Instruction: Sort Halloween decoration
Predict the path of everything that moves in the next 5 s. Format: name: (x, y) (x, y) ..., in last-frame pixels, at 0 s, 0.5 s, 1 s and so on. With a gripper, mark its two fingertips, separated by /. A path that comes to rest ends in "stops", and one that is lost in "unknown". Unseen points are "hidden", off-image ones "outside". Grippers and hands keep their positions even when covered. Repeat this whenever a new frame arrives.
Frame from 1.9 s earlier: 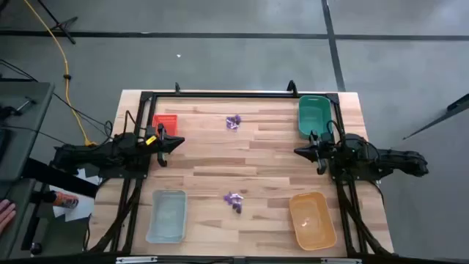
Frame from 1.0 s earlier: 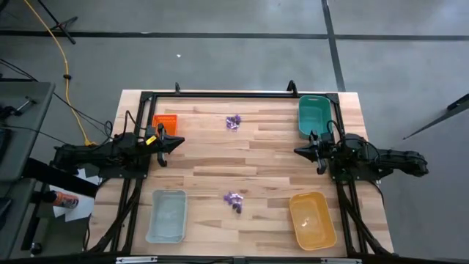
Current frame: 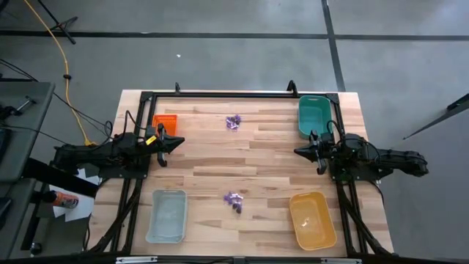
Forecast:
robot's right gripper: (294, 151)/(294, 151) (294, 151)/(294, 151) (294, 151)/(294, 151) (294, 151)/(294, 151) (309, 123)/(309, 123) (271, 117)/(271, 117) (237, 121)/(238, 121) (232, 120)/(241, 119) (236, 124)/(243, 123) stops

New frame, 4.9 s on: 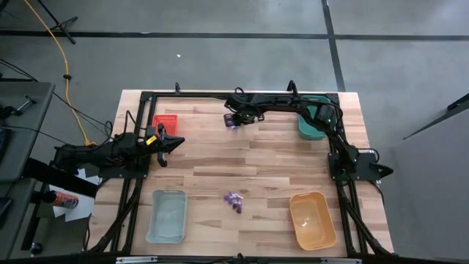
small black decoration: hidden hidden hidden (238, 122) (239, 120) (239, 118) (240, 115) (245, 109) hidden hidden hidden
robot's right gripper: (237, 123)/(243, 122) (238, 122)/(243, 121) (239, 123)/(244, 121) (240, 122)/(242, 122) (240, 122)/(242, 122) (239, 122)/(242, 121) (235, 113)/(237, 111) (252, 108)/(254, 106) (297, 114)/(300, 112) (312, 118)/(315, 118) (310, 115)/(314, 115)

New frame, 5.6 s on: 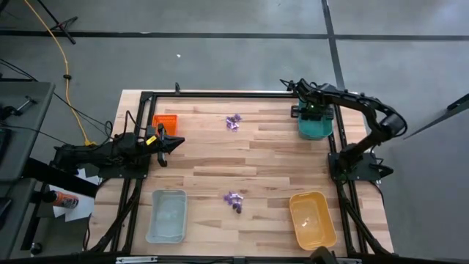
robot's left gripper: (185, 140)/(185, 140) (185, 140)/(185, 140) (185, 140)/(185, 140) (185, 140)/(185, 140) (185, 140)/(185, 140) (185, 140)/(185, 140) (185, 140)/(185, 140) (178, 126)/(178, 126) (194, 112)/(194, 112) (195, 114)/(195, 114) (197, 121)/(197, 121)
robot's right gripper: (306, 120)/(309, 120) (305, 121)/(309, 122) (305, 121)/(308, 121) (305, 121)/(309, 121) (303, 117)/(309, 117) (288, 91)/(293, 91) (282, 100)/(286, 97) (281, 97)/(285, 95) (278, 103)/(280, 100) (274, 109)/(275, 105) (254, 175)/(254, 168)

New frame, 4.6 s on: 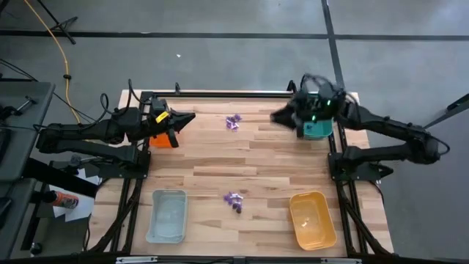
robot's right gripper: (270, 123)/(269, 118) (251, 184)/(251, 177) (245, 211)/(244, 203) (242, 216)/(238, 210) (240, 215)/(236, 209) (240, 216)/(236, 211) (242, 215)/(237, 210) (241, 213)/(239, 211) (241, 213)/(238, 211) (245, 207)/(243, 204) (268, 188)/(266, 185)

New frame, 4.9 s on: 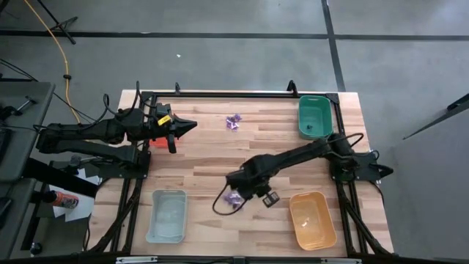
small black decoration: hidden hidden (246, 134) hidden hidden hidden hidden hidden hidden (309, 120) hidden
robot's right gripper: (261, 191)/(259, 188) (290, 180)/(289, 177) (248, 146)/(249, 143) (245, 134)/(246, 130) (272, 114)/(275, 111) (313, 95)/(316, 95) (310, 111)/(313, 111) (308, 117)/(311, 117) (306, 118)/(313, 117) (300, 97)/(308, 98) (277, 109)/(279, 103)

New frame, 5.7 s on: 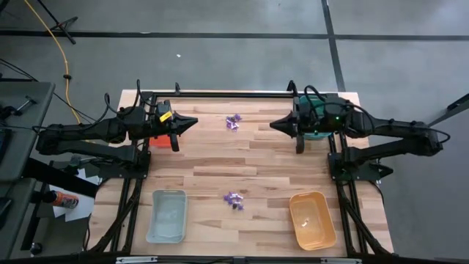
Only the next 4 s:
robot's right gripper: (270, 125)/(270, 124) (268, 125)/(268, 124) (236, 115)/(238, 112) (227, 116)/(234, 114) (228, 116)/(235, 114) (229, 118)/(236, 116) (230, 118)/(236, 116) (231, 111)/(233, 110) (229, 111)/(229, 111)

